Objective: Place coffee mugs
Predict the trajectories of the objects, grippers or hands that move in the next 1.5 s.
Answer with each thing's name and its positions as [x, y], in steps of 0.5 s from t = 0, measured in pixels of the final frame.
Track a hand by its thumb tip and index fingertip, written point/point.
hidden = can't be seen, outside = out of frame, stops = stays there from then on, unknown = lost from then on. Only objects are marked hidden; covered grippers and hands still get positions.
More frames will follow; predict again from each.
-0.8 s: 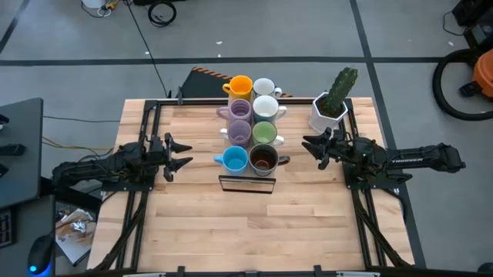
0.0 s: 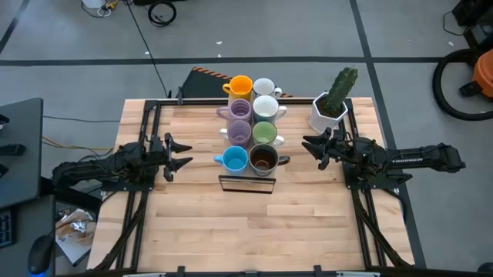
hand: outside [3, 274]/[26, 242] [12, 267]/[31, 242] [21, 261]/[35, 241]

